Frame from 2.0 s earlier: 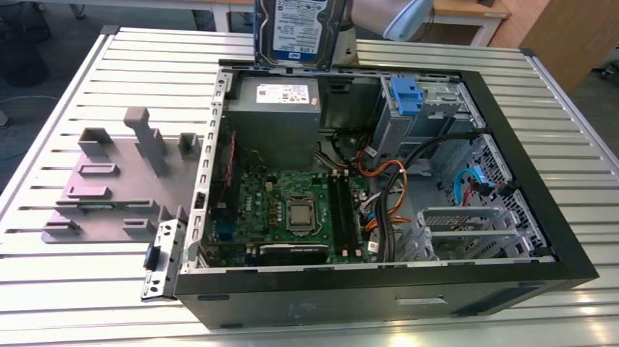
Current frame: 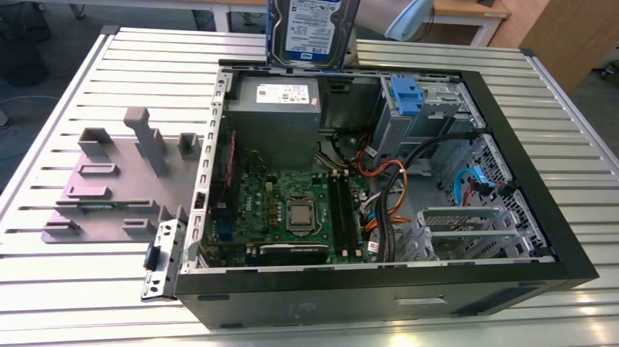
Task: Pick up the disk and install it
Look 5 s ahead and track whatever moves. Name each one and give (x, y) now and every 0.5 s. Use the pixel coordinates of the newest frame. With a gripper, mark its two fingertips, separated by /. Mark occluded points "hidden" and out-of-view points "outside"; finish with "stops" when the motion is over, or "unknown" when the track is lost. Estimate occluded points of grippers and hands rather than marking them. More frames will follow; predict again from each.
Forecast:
hard disk in blue caddy: (311, 23) (314, 23) (316, 23) (317, 23) (318, 24) (319, 24) (321, 24) stops
gripper: outside/(293, 5) outside/(296, 5) outside/(298, 5) outside/(299, 6) outside/(300, 6) outside/(301, 6) outside/(302, 6) stops

